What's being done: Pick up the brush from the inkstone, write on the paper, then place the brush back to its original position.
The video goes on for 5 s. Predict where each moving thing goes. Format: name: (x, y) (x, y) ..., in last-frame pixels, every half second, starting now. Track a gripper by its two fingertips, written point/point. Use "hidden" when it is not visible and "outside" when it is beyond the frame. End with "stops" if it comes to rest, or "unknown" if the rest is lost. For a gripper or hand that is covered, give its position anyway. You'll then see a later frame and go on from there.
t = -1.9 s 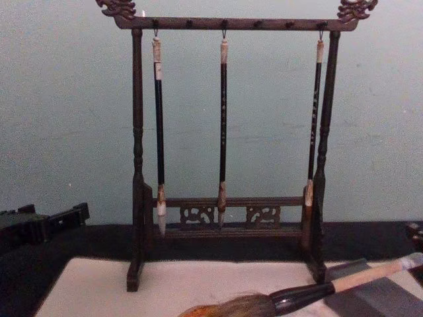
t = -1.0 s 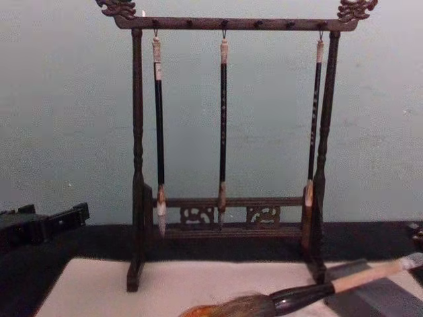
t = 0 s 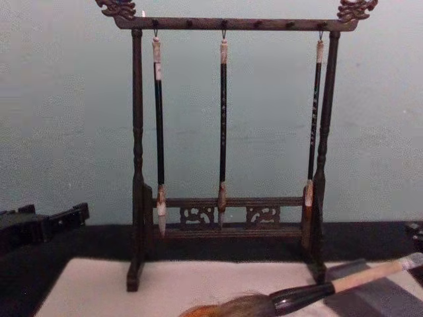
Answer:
right gripper: (409, 229)/(418, 242) (410, 226)/(420, 239) (412, 228)/(422, 242) (416, 235)/(422, 250) outside outside outside outside outside outside (400, 237)/(420, 274)

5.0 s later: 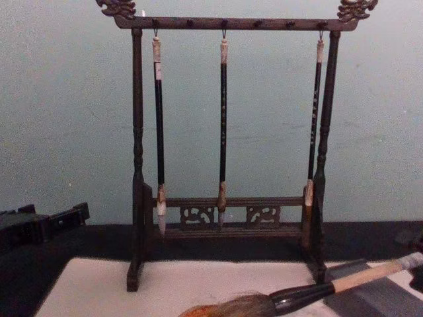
large calligraphy brush with wooden handle: (305, 295) (305, 295) (305, 295) (305, 295) (305, 295) (304, 295) (304, 295) (311, 290) (313, 282) (292, 273) (272, 264)
right gripper: (399, 237)/(419, 275) (392, 236)/(408, 279) (390, 233)/(406, 276) (389, 235)/(405, 276) (389, 237)/(403, 275) (394, 246)/(404, 269) (396, 250)/(406, 267) (404, 242)/(413, 257) (403, 228)/(411, 240) (371, 203)/(376, 212) (339, 179)/(341, 185)

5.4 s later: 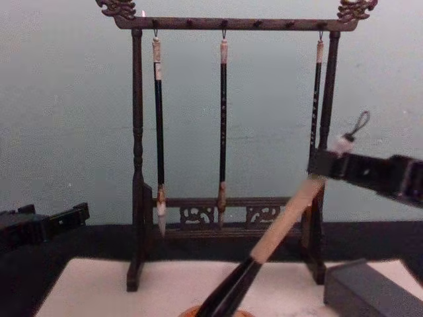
large calligraphy brush with wooden handle: (256, 258) (213, 271) (204, 286) (228, 293) (280, 288) (336, 275) (301, 244) (276, 277) (281, 295) (327, 289) (352, 262)
right gripper: (316, 160)/(316, 164) (262, 172)/(261, 176) (249, 190)/(248, 194) (273, 199)/(272, 203) (323, 196)/(323, 200) (393, 186)/(394, 190) (375, 137)/(377, 141) (340, 179)/(340, 183) (337, 204)/(337, 208) (383, 201)/(384, 205) (419, 168)/(422, 172)

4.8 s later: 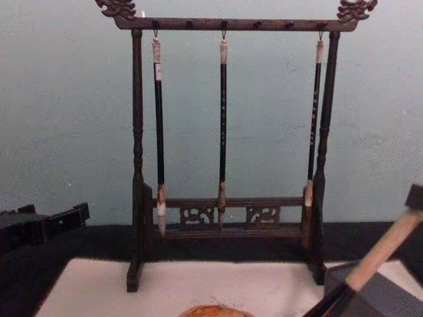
large calligraphy brush with wooden handle: (354, 283) (308, 254) (259, 284) (272, 307) (313, 306) (329, 290) (305, 260) (276, 253) (270, 252) (282, 256) (293, 259)
right gripper: (412, 195)/(414, 199) (378, 152)/(380, 156) (318, 184)/(318, 188) (323, 214)/(323, 218) (368, 217)/(369, 221) (391, 200)/(392, 204) (377, 161)/(379, 165) (345, 155)/(347, 159) (340, 160)/(344, 166) (353, 173)/(360, 182) (366, 185)/(377, 197)

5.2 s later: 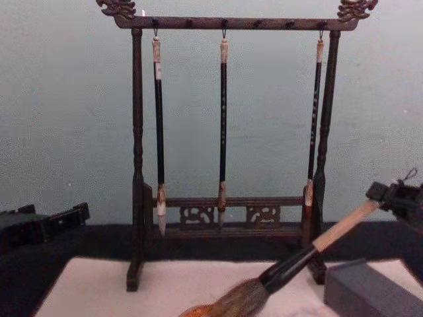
large calligraphy brush with wooden handle: (297, 261) (302, 273) (309, 279) (311, 279) (308, 267) (305, 253) (302, 234) (300, 235) (301, 257) (307, 273) (310, 276)
right gripper: (371, 190)/(383, 203) (376, 210)/(388, 223) (389, 221)/(401, 234) (390, 221)/(402, 234) (386, 203)/(398, 217) (382, 185)/(394, 198) (381, 162)/(392, 176) (379, 160)/(391, 175) (380, 181)/(392, 195) (384, 198)/(396, 212) (386, 205)/(398, 219)

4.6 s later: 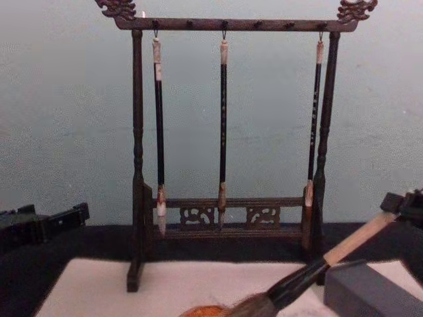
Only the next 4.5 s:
large calligraphy brush with wooden handle: (308, 275) (311, 277) (311, 279) (314, 282) (319, 291) (323, 302) (323, 306) stops
right gripper: (385, 201)/(397, 215) (386, 206)/(398, 220) (381, 203)/(415, 223) (379, 208)/(422, 232) (389, 219)/(422, 246) (400, 226)/(422, 254) outside outside outside (389, 240)/(412, 265)

